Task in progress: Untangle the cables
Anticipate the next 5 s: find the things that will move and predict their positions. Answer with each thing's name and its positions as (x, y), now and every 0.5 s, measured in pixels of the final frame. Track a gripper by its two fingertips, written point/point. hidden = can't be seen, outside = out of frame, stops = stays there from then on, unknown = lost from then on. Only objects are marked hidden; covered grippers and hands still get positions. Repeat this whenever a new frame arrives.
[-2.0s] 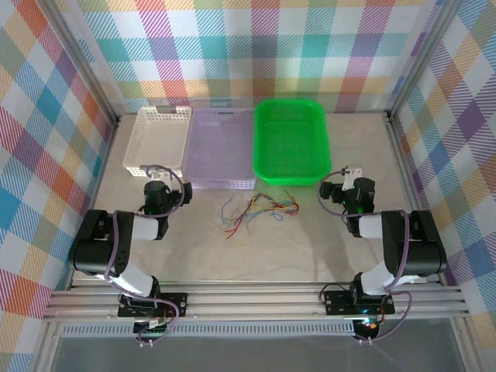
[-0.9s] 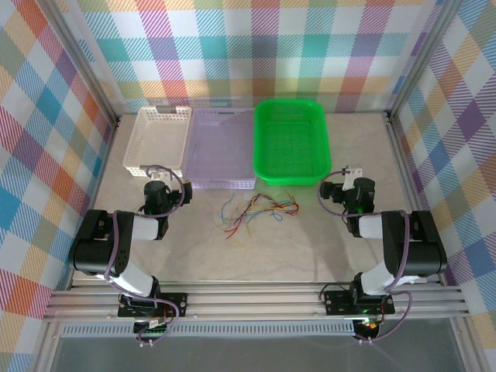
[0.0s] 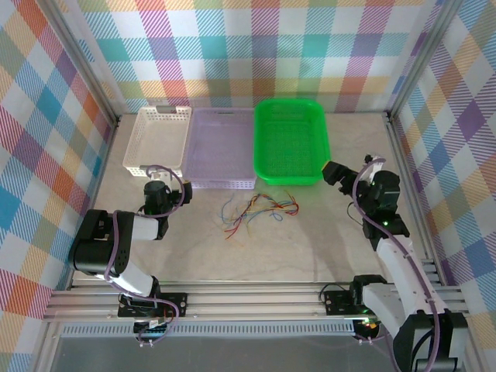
bundle of red, yellow and blue cables: (257, 211) (257, 211) (257, 211) (257, 211) (255, 210) (253, 210) (251, 208) (247, 206) (242, 211) (236, 217) (231, 221)
robot's left gripper: (159, 185)/(184, 183) (151, 180)/(178, 177) (140, 171)/(165, 156) (145, 194)/(166, 176) (152, 203)/(173, 185) (158, 207)/(178, 190) (172, 211)/(190, 195) (198, 213)/(214, 202) (202, 206)/(218, 196) (208, 205)/(223, 197) (213, 212)/(228, 205)
robot's right gripper: (327, 163)/(347, 171) (292, 202)/(312, 207) (292, 207)/(312, 213) (286, 209)/(306, 215) (283, 209)/(295, 212) (283, 207)/(287, 208) (283, 202)/(284, 203) (283, 195)/(284, 195) (277, 197)/(278, 197) (271, 201)/(271, 201) (267, 203)/(267, 203)

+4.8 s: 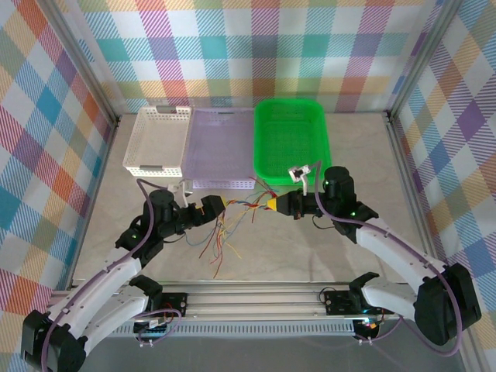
bundle of red, yellow and blue cables: (232, 220) (230, 222) (229, 222) (228, 223) (229, 222) (231, 221) (236, 220) (242, 220) (249, 220) (251, 219) (248, 223)
robot's left gripper: (209, 209)/(225, 202) (221, 213)/(234, 209) (224, 213)/(233, 211) (225, 211)/(230, 209) (227, 209)/(227, 209) (224, 208)/(225, 208) (229, 208)/(230, 207) (243, 203)/(244, 202) (247, 201)/(248, 201) (249, 201)/(250, 201) (240, 198)/(241, 197)
robot's right gripper: (269, 203)/(269, 203) (266, 203)/(266, 203) (265, 203)/(265, 203) (263, 204)/(263, 204) (262, 205)/(262, 205) (263, 206)/(264, 205) (271, 198)/(277, 194) (252, 213)/(260, 210) (252, 210)/(261, 209) (254, 203)/(259, 203) (269, 205)/(269, 205)

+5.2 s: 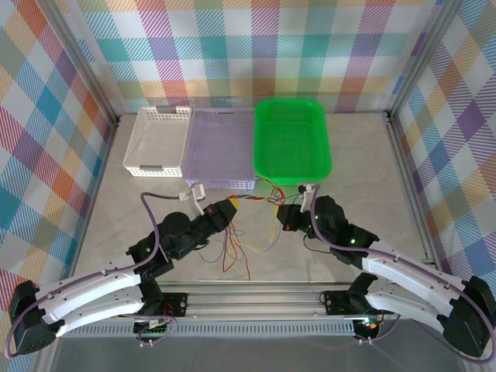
bundle of red, yellow and blue cables: (247, 225) (250, 231) (246, 231) (249, 230) (252, 229) (255, 228) (258, 224) (268, 218) (268, 217) (265, 217) (263, 219)
robot's left gripper: (236, 201)/(237, 201) (232, 215)/(233, 215) (232, 218)/(233, 218) (237, 216)/(238, 215) (242, 212)/(243, 212) (243, 213)/(245, 212) (239, 218)/(240, 218) (235, 226)/(240, 224) (231, 227)/(245, 224) (228, 235)/(240, 234) (234, 234)/(244, 232)
robot's right gripper: (277, 207)/(277, 207) (306, 206)/(306, 206) (309, 201)/(316, 201) (289, 206)/(298, 205) (276, 214)/(284, 212) (277, 205)/(278, 204) (294, 196)/(294, 196) (297, 192)/(297, 192) (293, 184)/(293, 184) (291, 184)/(291, 184) (286, 186)/(287, 186)

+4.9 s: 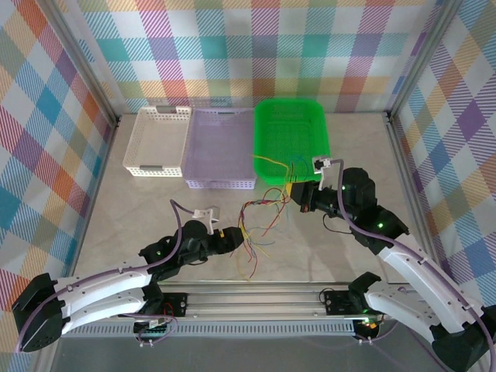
bundle of red, yellow and blue cables: (263, 218) (259, 222) (257, 226) (253, 229) (252, 232) (251, 236) (249, 240) (253, 237) (260, 230) (267, 223) (262, 224)
robot's left gripper: (232, 234)/(243, 232) (242, 206)/(254, 204) (262, 200)/(275, 198) (261, 190)/(274, 187) (250, 180)/(263, 175) (253, 178)/(266, 171) (258, 173)/(267, 165) (262, 168)/(263, 168) (223, 166)/(223, 165) (189, 178)/(190, 177) (182, 187)/(183, 186)
robot's right gripper: (288, 185)/(288, 185) (282, 187)/(283, 187) (280, 189)/(280, 189) (278, 192)/(278, 192) (277, 195)/(277, 195) (275, 199)/(275, 199) (273, 201)/(273, 201) (273, 200)/(273, 200) (299, 193)/(299, 193) (311, 193)/(311, 193) (316, 195)/(316, 196)

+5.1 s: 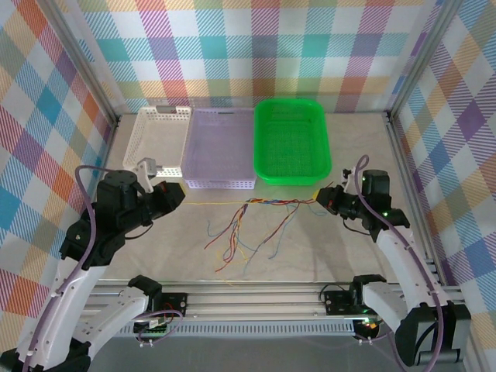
bundle of red, yellow and blue cables: (260, 224) (262, 225) (239, 242) (239, 245) (243, 244) (242, 244) (241, 243) (242, 243) (251, 240) (254, 238) (255, 236)
robot's left gripper: (181, 188)/(181, 187) (190, 203)/(191, 202) (200, 203)/(201, 203) (218, 191)/(219, 191) (227, 192)/(227, 192) (228, 193)/(229, 193) (229, 193)/(230, 193) (229, 196)/(230, 196) (237, 187)/(238, 187) (243, 185)/(243, 185) (241, 187)/(246, 186)
robot's right gripper: (317, 196)/(317, 196) (323, 199)/(323, 199) (313, 194)/(324, 202) (269, 217)/(282, 215) (265, 213)/(277, 209) (264, 221)/(275, 216) (266, 213)/(268, 212) (265, 211)/(270, 209) (238, 245)/(245, 239) (239, 241)/(244, 237) (242, 234)/(242, 233)

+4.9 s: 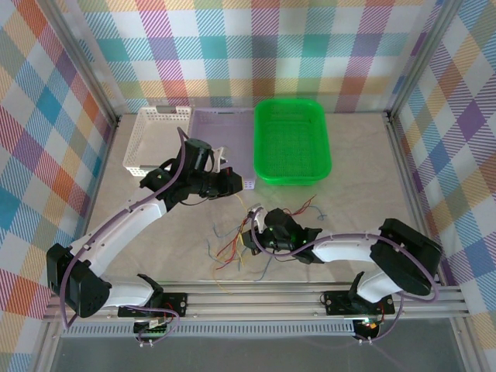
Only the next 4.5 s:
bundle of red, yellow and blue cables: (254, 237) (259, 233) (264, 229) (264, 229) (265, 230) (266, 232) (263, 227) (256, 221) (239, 218) (232, 216)
robot's left gripper: (243, 186)/(244, 186) (232, 197)/(248, 194) (240, 222)/(255, 224) (237, 223)/(253, 226) (248, 228)/(259, 231) (255, 231)/(260, 233) (248, 232)/(248, 232) (223, 230)/(223, 230) (195, 218)/(195, 218) (176, 218)/(176, 218)
robot's right gripper: (241, 236)/(241, 236) (254, 219)/(254, 219) (258, 200)/(258, 200) (258, 200)/(258, 200) (260, 200)/(260, 200) (260, 200)/(260, 199) (273, 191)/(273, 191) (311, 179)/(312, 179) (339, 180)/(339, 180) (373, 174)/(373, 174)

